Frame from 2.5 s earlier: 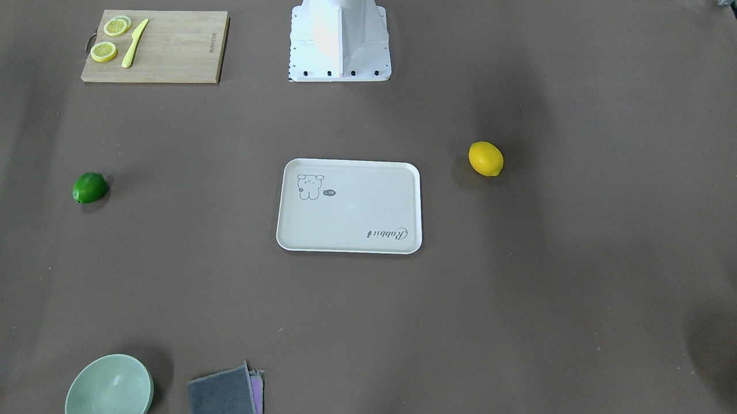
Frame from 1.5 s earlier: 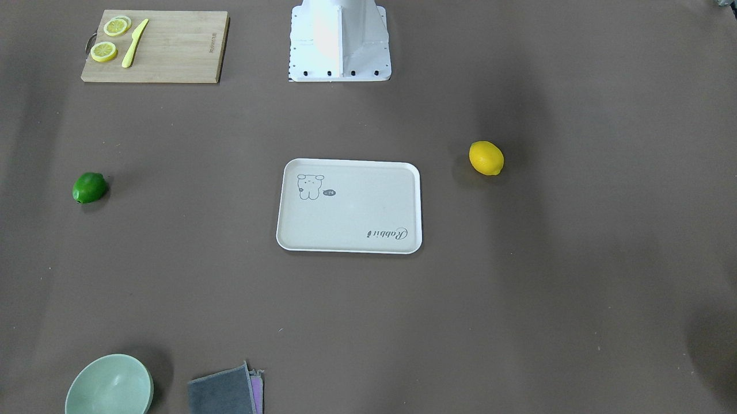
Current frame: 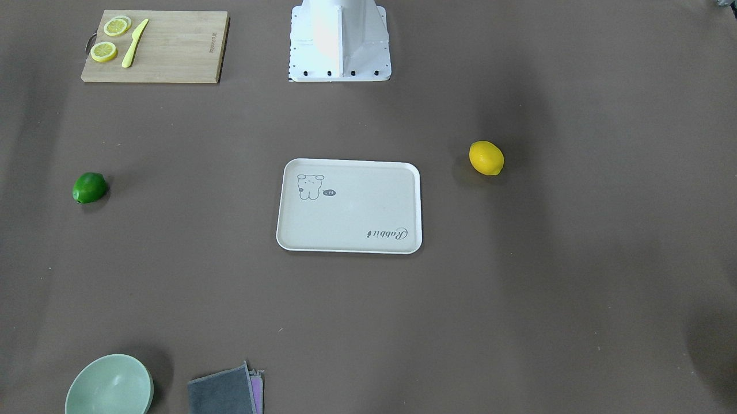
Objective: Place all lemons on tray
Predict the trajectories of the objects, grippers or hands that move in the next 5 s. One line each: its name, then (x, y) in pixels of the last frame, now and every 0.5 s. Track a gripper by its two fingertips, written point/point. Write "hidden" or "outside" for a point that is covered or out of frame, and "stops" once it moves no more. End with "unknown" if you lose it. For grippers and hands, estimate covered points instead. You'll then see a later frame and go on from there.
robot's right gripper: outside outside outside outside outside outside (47, 179)/(3, 183) (91, 189)/(49, 190) (105, 197)/(64, 197) (112, 194)/(72, 194) (112, 193)/(83, 193)

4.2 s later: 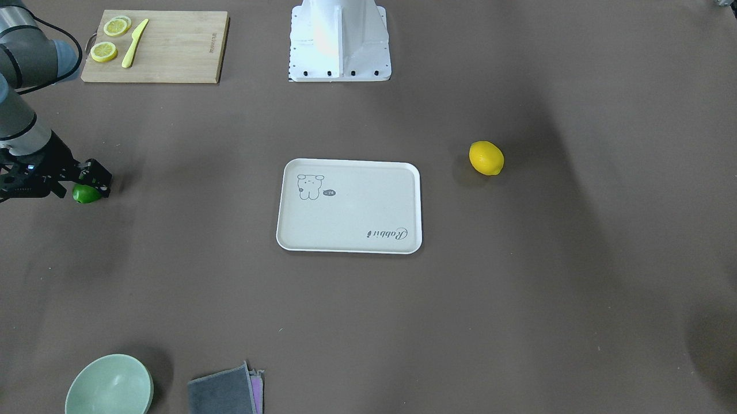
green lime: (90, 187) (91, 187) (94, 188) (113, 190) (145, 196) (185, 200) (227, 202) (268, 203) (285, 201) (298, 198) (305, 193)
robot's left gripper: outside outside outside outside/(729, 192) (670, 197)/(637, 193) (595, 163)/(561, 170) (538, 154)/(506, 164) (518, 151)/(486, 164) (505, 146)/(474, 159) (503, 147)/(473, 160) (499, 150)/(476, 159)
robot's right gripper: (110, 196)/(69, 196) (114, 193)/(75, 192) (111, 193)/(87, 193) (125, 191)/(101, 192) (163, 203)/(139, 204) (203, 206)/(179, 207) (258, 202)/(233, 204) (287, 210)/(262, 212) (302, 208)/(277, 211) (315, 206)/(291, 208) (323, 200)/(299, 203)

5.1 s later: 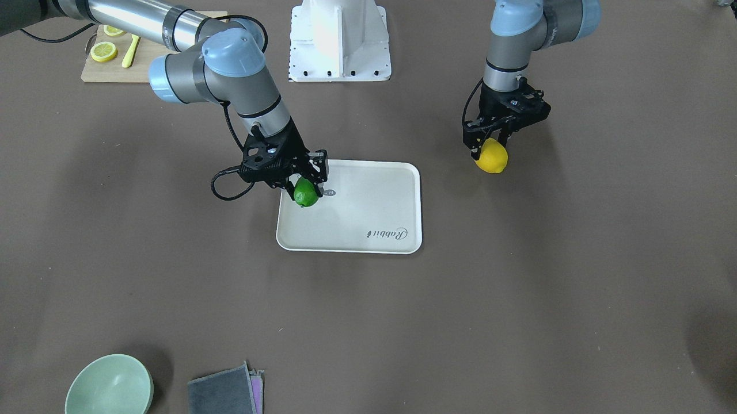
green lime: (306, 192) (306, 199) (307, 205) stops
yellow lemon: (491, 155) (458, 158) (427, 164) (399, 175) (385, 185) (375, 189) stops
robot's left gripper: (499, 150)/(477, 159) (479, 153)/(454, 160) (438, 160)/(412, 166) (411, 170)/(385, 176) (396, 181)/(371, 187) (429, 193)/(388, 198) (552, 211)/(501, 211) (675, 220)/(619, 212) outside/(681, 218) outside outside
robot's right gripper: (324, 199)/(300, 202) (324, 206)/(301, 208) (328, 212)/(297, 213) (326, 217)/(285, 218) (282, 236)/(239, 236) (233, 241)/(188, 241) (144, 224)/(95, 228) (77, 216)/(25, 222) (1, 203)/outside outside outside

